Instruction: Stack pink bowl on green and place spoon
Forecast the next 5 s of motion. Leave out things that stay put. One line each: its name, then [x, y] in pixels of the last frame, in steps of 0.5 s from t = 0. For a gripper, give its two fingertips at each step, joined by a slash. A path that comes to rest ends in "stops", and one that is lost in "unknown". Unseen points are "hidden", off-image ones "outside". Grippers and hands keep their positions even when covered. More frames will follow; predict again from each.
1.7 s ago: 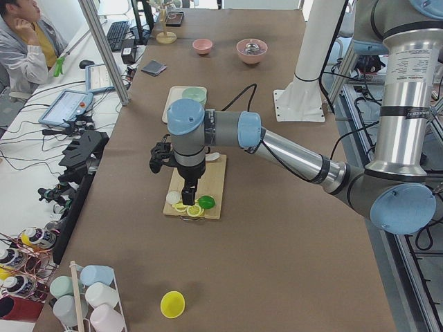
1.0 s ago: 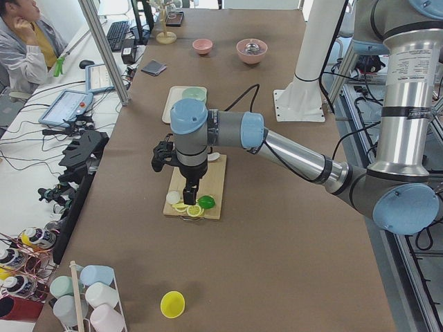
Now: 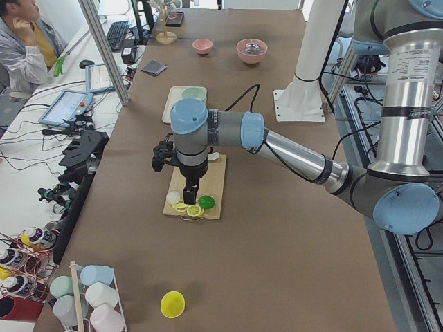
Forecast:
small pink bowl: [202, 46] [202, 46] [202, 46] [200, 46] [196, 46] [192, 46] [193, 59] [194, 71] [195, 81] hidden hidden
white spoon: [207, 158] [207, 158] [207, 158] [207, 158] [207, 158] [207, 158] [207, 158] [207, 158] [207, 158] [205, 140] [202, 111]
left gripper: [190, 204]/[190, 199] [189, 201]/[190, 196] [189, 199]/[190, 194] [190, 191]/[191, 186] [192, 179]/[193, 174] [194, 166]/[195, 162] [195, 166]/[195, 162] [195, 166]/[195, 162] [196, 165]/[196, 162] [195, 145]/[195, 143] [192, 117]/[193, 114]
right gripper: outside outside outside [201, 44]/[201, 41] [197, 44]/[198, 41] [193, 44]/[195, 41] [195, 56]/[197, 54] [197, 68]/[199, 66] [199, 78]/[201, 75] [198, 81]/[200, 78] [196, 82]/[199, 80]

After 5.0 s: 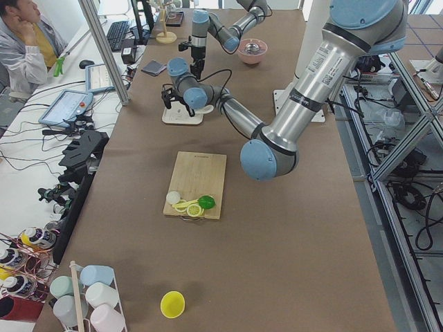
white spoon: [201, 111] [191, 90] hidden hidden hidden hidden [186, 96] stops
left gripper: [192, 116]/[192, 113] [184, 94]/[184, 91] [180, 100]/[181, 97] [180, 126]/[180, 122] [172, 160]/[173, 156] [181, 201]/[182, 196] [190, 225]/[191, 219] [195, 224]/[196, 219] [200, 224]/[202, 219] [202, 231]/[203, 225] [203, 238]/[204, 232]
right gripper: [196, 82]/[199, 80] [196, 60]/[201, 58] [196, 47]/[201, 44] [195, 39]/[199, 36] [198, 23]/[200, 21] outside outside outside outside outside outside

